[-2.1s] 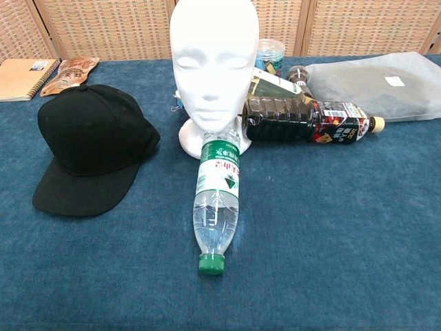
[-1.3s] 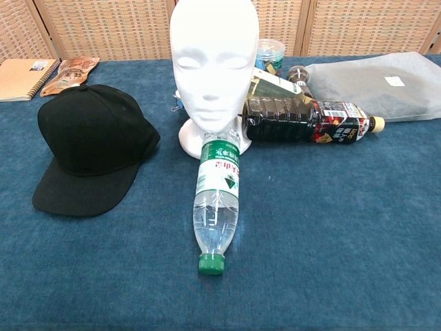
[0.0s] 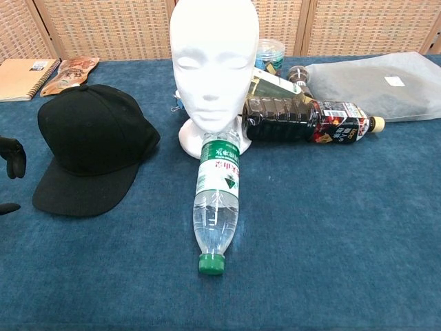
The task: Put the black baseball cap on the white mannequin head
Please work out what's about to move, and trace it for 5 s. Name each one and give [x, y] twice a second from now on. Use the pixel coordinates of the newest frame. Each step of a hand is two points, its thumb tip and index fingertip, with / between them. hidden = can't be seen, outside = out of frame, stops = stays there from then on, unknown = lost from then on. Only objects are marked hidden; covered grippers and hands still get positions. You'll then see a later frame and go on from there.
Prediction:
black baseball cap: [94, 148] [94, 148] [94, 148] [95, 147] [104, 125] [116, 105] [126, 94] [115, 86] [94, 72] [102, 25] [133, 3]
five-fingered robot hand: [19, 206]/[21, 176] [48, 213]/[50, 183] [61, 217]/[61, 188] [69, 216]/[69, 189] [79, 181]/[75, 154] [91, 145]/[87, 118] [105, 121]/[104, 97] [94, 101]/[94, 86] [74, 49]/[73, 29] outside outside

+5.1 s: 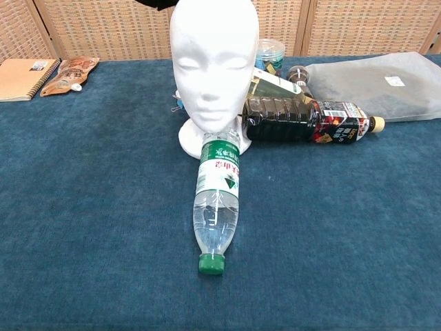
black baseball cap: [140, 0] [207, 0] [234, 0] [223, 1] [213, 4] [208, 8] [203, 14] [200, 21] [198, 25] stops
clear water bottle with green cap: [217, 199] [217, 199] [217, 199] [217, 199] [218, 199] [223, 200] [268, 204] [312, 207] [327, 209] stops
five-fingered robot hand: outside outside outside outside outside [176, 3]/[183, 0] [176, 20]/[187, 4] [160, 38]/[159, 3] [105, 55]/[83, 5] [31, 38]/[3, 6] outside

